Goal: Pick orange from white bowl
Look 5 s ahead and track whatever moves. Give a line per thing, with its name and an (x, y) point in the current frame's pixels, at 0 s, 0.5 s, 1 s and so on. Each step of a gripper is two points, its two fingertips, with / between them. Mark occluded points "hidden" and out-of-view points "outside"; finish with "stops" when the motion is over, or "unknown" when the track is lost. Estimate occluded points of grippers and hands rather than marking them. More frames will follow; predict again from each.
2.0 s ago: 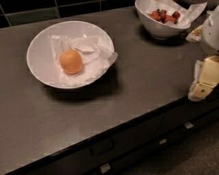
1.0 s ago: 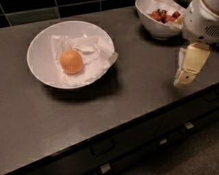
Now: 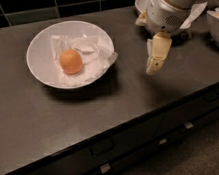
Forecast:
robot gripper: (150, 73)/(137, 23) (136, 68)/(121, 20) (117, 61)/(98, 15) (115, 61)/(95, 15) (109, 59)/(90, 14) (103, 59)/(84, 16) (97, 58)/(78, 17) (90, 60)/(71, 23) (85, 63)/(68, 31) (81, 66)/(66, 38) (76, 67)/(65, 46)

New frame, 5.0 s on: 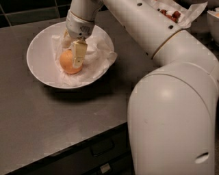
robot gripper: (76, 67)/(65, 46) (74, 68)/(65, 48) (73, 68)/(64, 50) (73, 68)/(64, 50) (74, 69)/(65, 51) (74, 69)/(66, 51) (74, 70)/(66, 52) (74, 70)/(67, 52) (73, 71)/(66, 53) stops

